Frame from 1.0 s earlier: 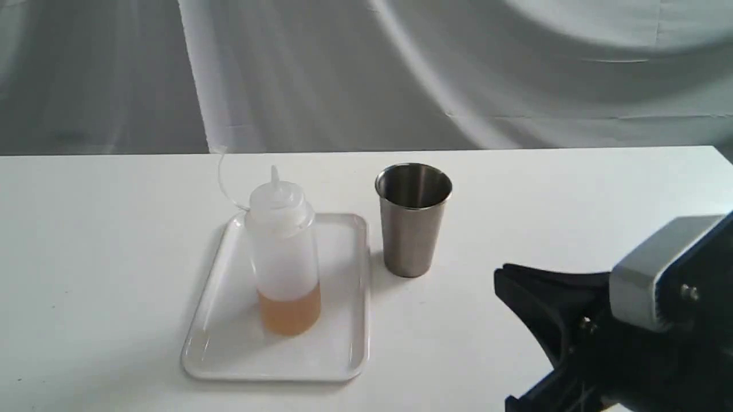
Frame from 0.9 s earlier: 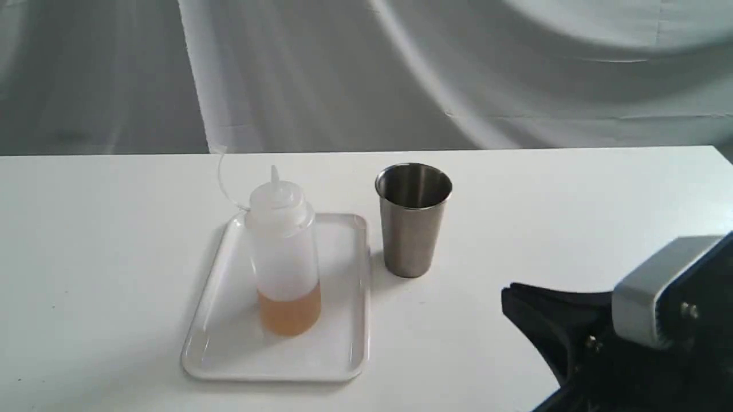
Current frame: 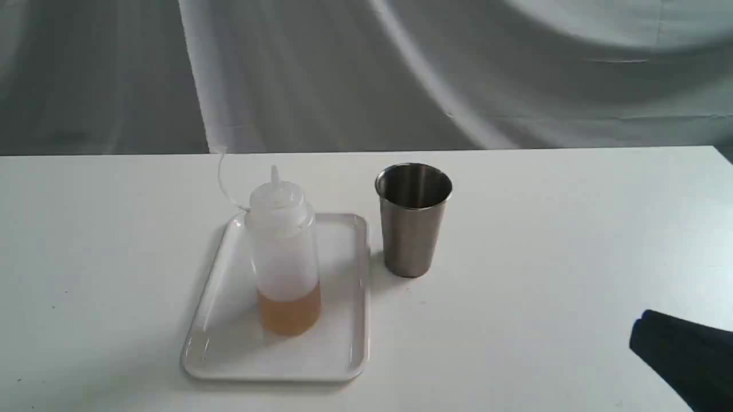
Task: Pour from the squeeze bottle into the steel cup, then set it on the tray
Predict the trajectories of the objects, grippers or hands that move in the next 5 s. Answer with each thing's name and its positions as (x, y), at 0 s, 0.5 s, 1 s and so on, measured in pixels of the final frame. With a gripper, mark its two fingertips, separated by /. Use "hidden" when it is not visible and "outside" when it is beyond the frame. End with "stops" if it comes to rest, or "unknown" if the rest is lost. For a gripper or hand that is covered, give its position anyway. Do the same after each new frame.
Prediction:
robot's right gripper: (636, 328)/(636, 328) (688, 392)/(688, 392) outside outside outside outside outside outside stops

